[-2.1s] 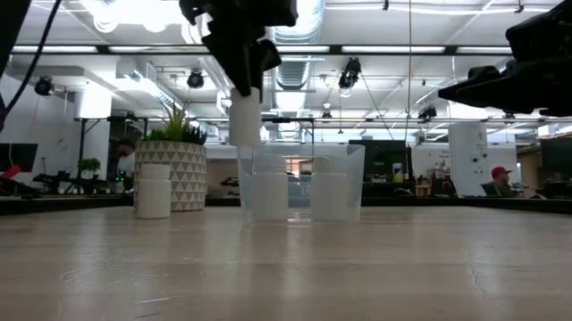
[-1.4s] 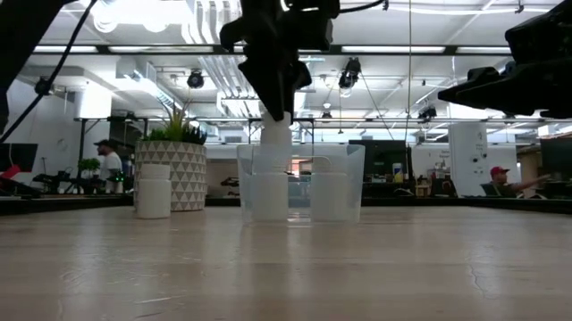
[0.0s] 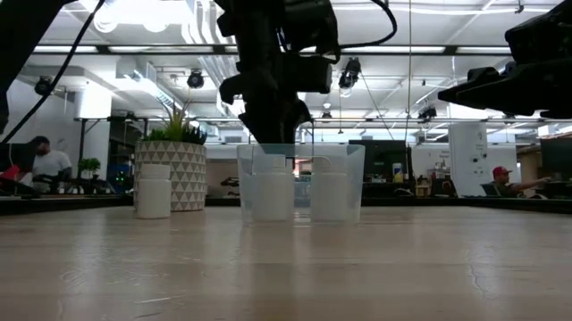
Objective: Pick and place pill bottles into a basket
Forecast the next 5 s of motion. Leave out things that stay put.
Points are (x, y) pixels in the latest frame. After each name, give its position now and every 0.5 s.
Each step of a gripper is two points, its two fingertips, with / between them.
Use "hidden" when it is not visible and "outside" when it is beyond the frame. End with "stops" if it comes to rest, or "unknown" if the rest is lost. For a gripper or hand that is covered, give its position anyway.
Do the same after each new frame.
robot's left gripper: (289, 166)/(283, 166) (289, 170)/(283, 170) (288, 171)/(283, 171) (286, 174)/(278, 174) (292, 155)/(284, 153) (272, 113)/(262, 107) (244, 120)/(230, 113) (213, 128)/(196, 122) (189, 136)/(172, 131) (180, 155)/(163, 154) (175, 164)/(159, 165)

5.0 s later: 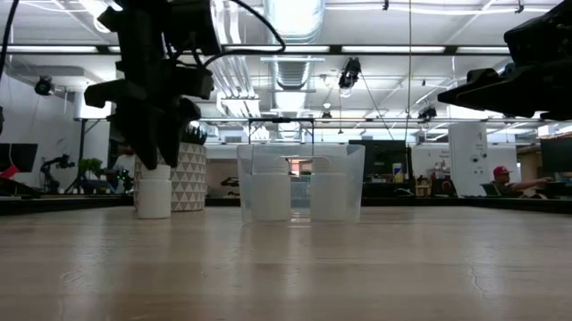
white pill bottle: (275, 190) (275, 190) (275, 190) (275, 190) (275, 190) (275, 190) (288, 189) (294, 194) (291, 201) stops
white pill bottle: (155, 192) (155, 192) (155, 192) (168, 175) (197, 152) (240, 134) (267, 139) (271, 149) stops
robot's left gripper: (175, 164)/(159, 165) (175, 167)/(159, 169) (170, 172)/(159, 172) (179, 157)/(170, 157) (208, 134)/(200, 132) (248, 113)/(241, 110) (274, 127)/(268, 127) (276, 129)/(270, 130) stops

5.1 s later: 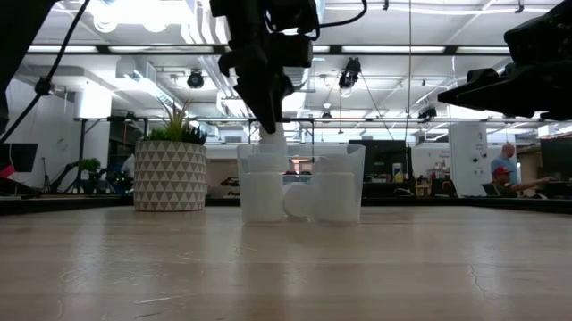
white pill bottle: (273, 149) (270, 161) (268, 173) (268, 181) (270, 185) hidden hidden hidden hidden hidden hidden
robot's left gripper: (278, 132)/(273, 130) (274, 160)/(270, 159) (277, 167)/(274, 167) (277, 167)/(273, 167) (281, 155)/(276, 155) (287, 133)/(273, 134) (304, 115)/(282, 120) (299, 127)/(275, 131) (299, 154)/(273, 158) (300, 172)/(274, 176) (300, 189)/(273, 193)

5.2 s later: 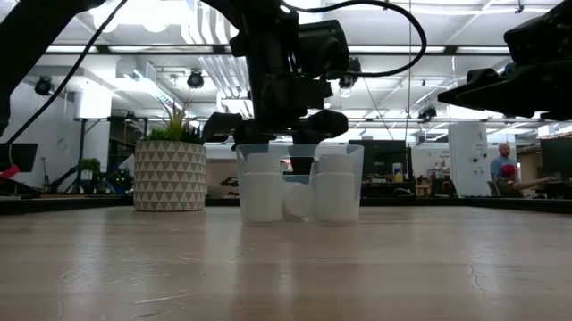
white pill bottle: (289, 201) (288, 201) (289, 201) (290, 194) (293, 181) (301, 131) (305, 120) (304, 110) (299, 103) (295, 106) (293, 108)
robot's left gripper: (301, 188)/(275, 193) (298, 196)/(271, 200) (298, 196)/(278, 200) (296, 194)/(277, 198) (297, 172)/(279, 176) (297, 127)/(284, 130) (300, 124)/(293, 124) (297, 104)/(292, 103) (293, 106)/(289, 105) (288, 108)/(283, 108) (284, 110)/(280, 110)
robot's right gripper: (455, 100)/(438, 100) (455, 100)/(438, 100) (455, 100)/(438, 100) (455, 100)/(438, 100) (455, 101)/(438, 100) (455, 100)/(438, 100) (455, 100)/(438, 100) (453, 99)/(437, 91) (441, 43)/(431, 60) (414, 57)/(406, 71) (340, 78)/(336, 87)

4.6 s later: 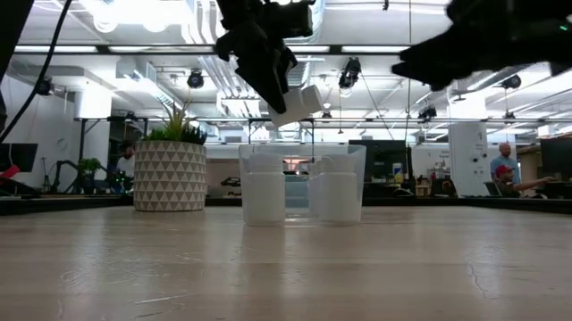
white pill bottle: (295, 106) (292, 108) (292, 108) (292, 108) (293, 107) (301, 102) (308, 97) (312, 96) (299, 115) (289, 133) (287, 143)
robot's left gripper: (288, 108)/(283, 108) (284, 110)/(280, 110) (284, 110)/(280, 110) (285, 110)/(281, 110) (284, 110)/(279, 110) (276, 58)/(273, 52) (245, 24)/(244, 12) (224, 40)/(223, 31) (201, 27)/(199, 16) (198, 30)/(195, 18) (187, 40)/(183, 29)
robot's right gripper: (398, 58)/(391, 71) (329, 88)/(327, 95) (304, 99)/(303, 103) (304, 104)/(304, 105) (303, 103)/(303, 105) (302, 108)/(301, 110) (311, 67)/(308, 72) (321, 79)/(316, 86) (306, 93)/(301, 100) (296, 115)/(291, 121) (292, 122)/(286, 128)

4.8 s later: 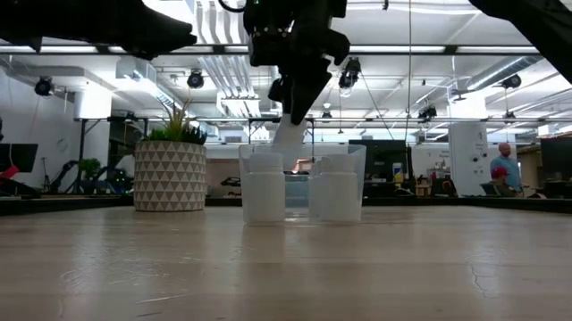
white pill bottle: (288, 143) (286, 144) (280, 151) (279, 171) (280, 183) (281, 185) stops
robot's left gripper: (193, 34)/(190, 23) (177, 50)/(172, 37) (169, 54)/(164, 40) stops
robot's right gripper: (295, 123)/(290, 129) (292, 124)/(286, 129) (287, 134)/(281, 139) (289, 155)/(284, 159) (288, 164)/(283, 168) (287, 164)/(282, 168) (285, 163)/(279, 167) (285, 163)/(278, 167) (292, 164)/(285, 169) (288, 163)/(280, 168) (285, 161)/(274, 168)

